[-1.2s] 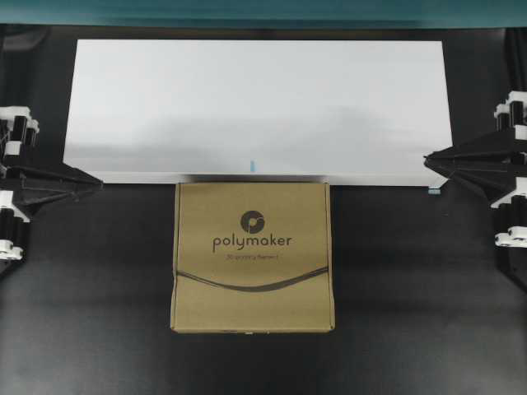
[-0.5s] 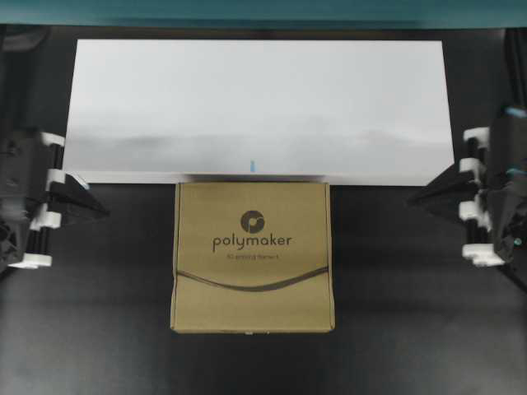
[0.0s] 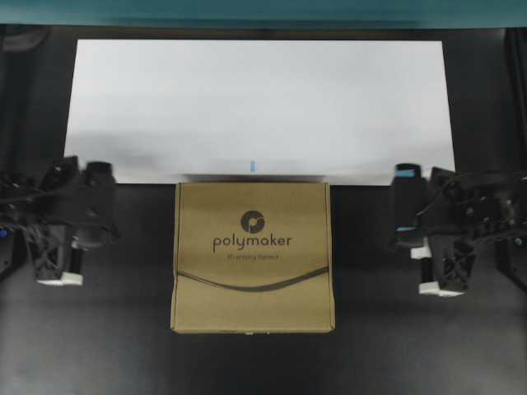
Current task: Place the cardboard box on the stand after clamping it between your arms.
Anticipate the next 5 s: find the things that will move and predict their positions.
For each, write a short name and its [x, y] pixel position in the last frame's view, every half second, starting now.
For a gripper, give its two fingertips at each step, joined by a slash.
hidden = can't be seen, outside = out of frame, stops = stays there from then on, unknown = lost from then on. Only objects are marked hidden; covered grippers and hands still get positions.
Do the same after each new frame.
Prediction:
brown cardboard box: [253, 258] [253, 258] [253, 258] [251, 256] [250, 251] [250, 228] [251, 192] [249, 150] [248, 108] [247, 94] [246, 101]
robot's left gripper: [130, 231]/[129, 238] [157, 225]/[156, 275] [180, 233]/[180, 281] [191, 235]/[190, 283] [188, 224]/[187, 274] [183, 197]/[184, 250] [184, 161]/[191, 210] [195, 84]/[206, 129] [183, 63]/[198, 105] [172, 69]/[188, 110] [147, 77]/[161, 119]
robot's right gripper: [380, 255]/[380, 248] [358, 288]/[353, 235] [328, 293]/[324, 244] [313, 295]/[309, 246] [321, 292]/[318, 239] [329, 277]/[326, 219] [319, 234]/[317, 180] [314, 168]/[318, 119] [302, 130]/[306, 81] [307, 117]/[314, 69] [328, 132]/[335, 84]

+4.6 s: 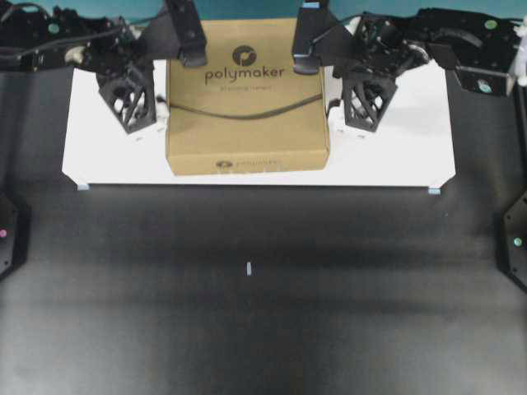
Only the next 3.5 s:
robot's left gripper: [169, 75]/[183, 117] [141, 73]/[156, 116] [100, 84]/[111, 138] [50, 109]/[54, 171] [56, 126]/[56, 188] [62, 143]/[58, 204] [66, 144]/[62, 205] [67, 146]/[64, 207]
robot's right gripper: [311, 122]/[318, 74] [333, 131]/[342, 82] [365, 138]/[380, 85] [435, 157]/[445, 94] [464, 188]/[464, 127] [463, 193]/[463, 132] [461, 196]/[460, 136] [458, 197]/[458, 138]

